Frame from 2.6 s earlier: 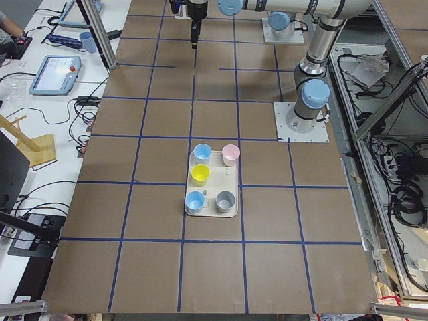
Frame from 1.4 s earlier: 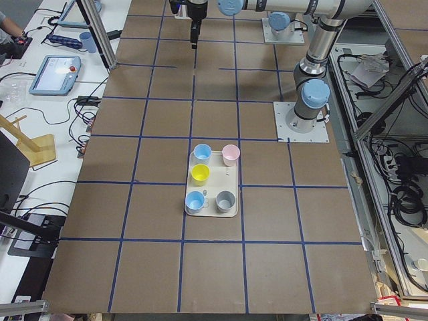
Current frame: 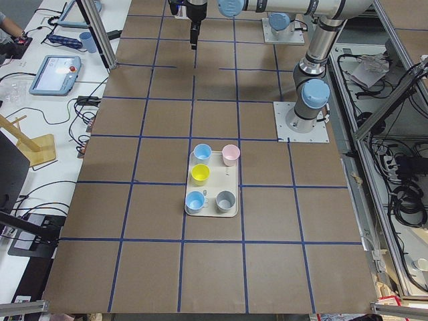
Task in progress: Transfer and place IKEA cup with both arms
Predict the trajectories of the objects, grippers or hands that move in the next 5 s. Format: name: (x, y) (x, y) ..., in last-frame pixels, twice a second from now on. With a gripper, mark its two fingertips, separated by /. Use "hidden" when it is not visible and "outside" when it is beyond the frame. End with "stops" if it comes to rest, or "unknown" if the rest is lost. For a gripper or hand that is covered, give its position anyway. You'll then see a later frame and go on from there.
robot's left gripper: (194, 50)/(197, 36) (194, 49)/(196, 35) (195, 47)/(196, 30) (196, 41)/(194, 19) (195, 30)/(191, 7) (193, 5)/outside outside outside outside outside outside

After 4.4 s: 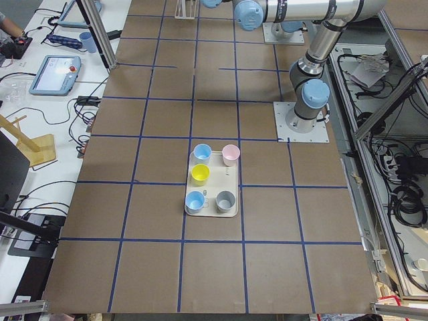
cream plastic cup: hidden hidden hidden hidden (204, 18) (207, 51) (212, 104) (218, 134) (224, 156) (229, 172) (228, 174)
robot's left gripper: outside outside outside outside outside (206, 46)/(206, 45) (213, 97)/(213, 96) (222, 142)/(223, 141) (231, 160)/(232, 160) (233, 165)/(233, 165) (231, 168)/(231, 167)

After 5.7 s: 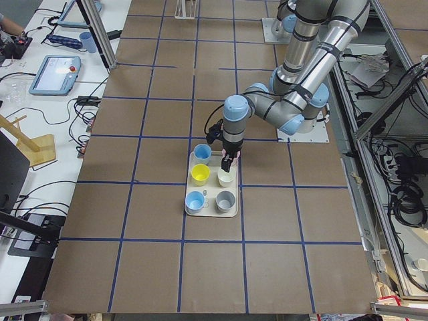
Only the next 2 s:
robot's left gripper: (227, 171)/(234, 158) (222, 150)/(229, 132) (207, 105)/(213, 89) (206, 73)/(208, 59) (206, 57)/(206, 43)

